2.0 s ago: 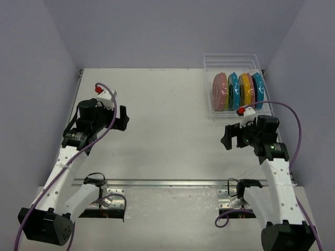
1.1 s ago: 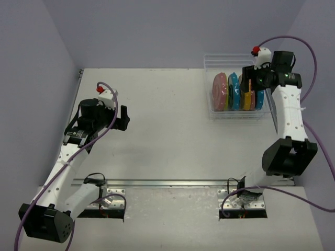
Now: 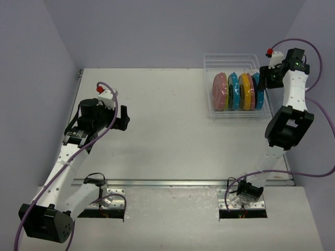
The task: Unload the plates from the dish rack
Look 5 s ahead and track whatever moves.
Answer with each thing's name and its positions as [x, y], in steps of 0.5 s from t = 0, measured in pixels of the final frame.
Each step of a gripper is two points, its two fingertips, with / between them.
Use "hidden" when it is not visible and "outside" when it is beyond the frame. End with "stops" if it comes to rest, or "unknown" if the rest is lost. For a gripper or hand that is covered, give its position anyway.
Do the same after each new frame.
blue dotted plate: [258, 91] [258, 91] [259, 91] [261, 89] [265, 79] [249, 71] [197, 91] [179, 109] [161, 126] [162, 128] [146, 105]
robot's left gripper: [112, 113]/[129, 119] [112, 113]/[130, 120] [112, 114]/[130, 120] [112, 114]/[129, 120] [111, 113]/[128, 119] [112, 104]/[130, 109] [129, 96]/[143, 102] [141, 110]/[149, 114] [147, 119]/[152, 123] [153, 129]/[153, 129] [142, 114]/[143, 113]
robot's right gripper: [258, 88]/[267, 87] [253, 91]/[261, 91] [254, 94]/[256, 94] [255, 94]/[258, 94] [260, 83]/[263, 83] [263, 63]/[267, 61] [197, 108]/[198, 104] [177, 132]/[177, 129] [167, 128]/[167, 127] [169, 127]/[168, 125] [182, 118]/[185, 110]

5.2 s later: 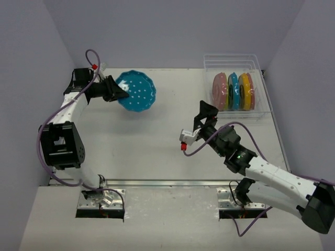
blue dotted plate: [136, 91] [134, 97] [132, 95] [131, 95] stops
robot's left gripper: [128, 96]/[130, 95] [127, 100]/[128, 99] [122, 98]/[125, 97] [118, 100]/[124, 98] [108, 100]/[114, 98] [111, 96]/[118, 95] [125, 81]/[136, 89] [130, 99]/[139, 106] [130, 102]/[139, 108] stops
robot's right gripper: [194, 118]/[200, 102] [209, 130]/[222, 115] [203, 131]/[218, 119] [202, 126]/[218, 116] [204, 119]/[220, 111] [209, 111]/[227, 103] [236, 90]/[255, 86] [256, 88]/[268, 86] [253, 92]/[263, 91] [250, 89]/[256, 89] [251, 90]/[258, 90]

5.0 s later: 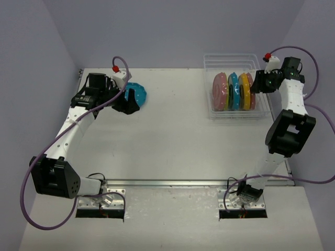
pink dotted plate: [250, 91] [254, 91] [255, 90] [257, 86] [252, 67] [204, 81] [171, 119] [160, 122] [154, 123] [146, 118] [129, 103]
robot's left gripper: [130, 102]/[139, 108] [130, 102]/[139, 108] [129, 102]/[139, 107] [128, 101]/[138, 106] [127, 100]/[137, 104] [129, 98]/[136, 98] [135, 108]/[139, 107] [139, 120]/[143, 119] [143, 124]/[143, 124] [140, 122]/[140, 122] [112, 101]/[113, 100]
robot's right gripper: [251, 90]/[258, 90] [255, 93]/[261, 93] [248, 96]/[251, 96] [251, 92]/[254, 92] [261, 67]/[264, 66] [208, 91]/[210, 87] [177, 128]/[176, 125] [166, 123]/[166, 121] [160, 124]/[160, 122] [160, 123]/[158, 117] [177, 120]/[177, 107]

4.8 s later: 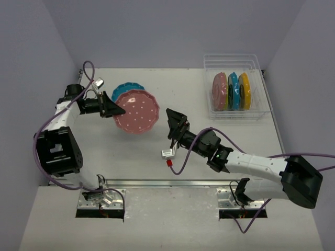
pink dotted plate: [136, 111] [119, 91] [120, 88] [126, 90] [128, 93] stops
robot's left gripper: [125, 112]/[125, 111] [106, 91]/[107, 89] [116, 91]/[117, 89] [120, 93]/[121, 91] [115, 98]/[121, 95] [112, 95]/[121, 95] [111, 80]/[122, 81] [110, 84]/[121, 86] [114, 92]/[124, 94] [115, 94]/[126, 97] [116, 95]/[126, 97]
robot's right gripper: [168, 121]/[166, 111] [192, 115]/[200, 97] [206, 121]/[221, 106] [206, 120]/[222, 107] [205, 122]/[221, 109] [206, 122]/[222, 108] [213, 114]/[231, 104] [245, 88]/[263, 86] [246, 89]/[261, 87] [242, 95]/[252, 94] [242, 96]/[245, 96]

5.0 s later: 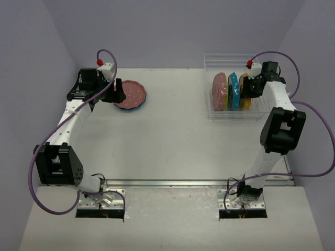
yellow dotted plate: [245, 91] [253, 73] [222, 60] [179, 105] [156, 125] [154, 127] [146, 117] [126, 88] [125, 88] [126, 90] [128, 92]
robot's left gripper: [116, 95]/[126, 97] [116, 96]/[126, 98] [118, 90]/[130, 92] [121, 93]/[127, 94] [141, 112]/[145, 116] [143, 125]/[144, 126] [138, 114]/[138, 114] [115, 89]/[116, 88] [113, 90]/[115, 89] [116, 93]/[118, 92] [114, 93]/[120, 90]
robot's right gripper: [242, 96]/[245, 96] [247, 84]/[250, 84] [232, 74]/[235, 71] [178, 129]/[177, 126] [166, 125]/[165, 123] [165, 130]/[163, 129] [171, 124]/[167, 116] [192, 112]/[197, 96] [203, 118]/[214, 101] [203, 120]/[214, 103] [202, 121]/[214, 103]

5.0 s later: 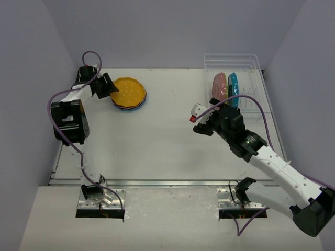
blue dotted plate: [233, 92] [233, 92] [233, 92] [233, 92] [233, 92] [233, 92] [235, 90] [211, 103] [184, 117] [159, 131] [154, 129]
robot's left gripper: [113, 93]/[119, 90] [104, 81]/[113, 81] [105, 83]/[115, 84] [107, 93]/[118, 94] [109, 97]/[119, 98] [108, 97]/[121, 99] [105, 94]/[123, 97] [107, 90]/[125, 91] [122, 83]/[135, 87] [136, 101]/[143, 105] [144, 119]/[147, 121]
robot's right gripper: [202, 121]/[214, 103] [205, 119]/[217, 102] [233, 90]/[251, 86] [228, 93]/[243, 91] [230, 90]/[242, 89] [230, 94]/[236, 93] [231, 92]/[234, 92] [236, 71]/[239, 70] [189, 104]/[190, 100] [169, 135]/[168, 133] [165, 131]/[164, 130]

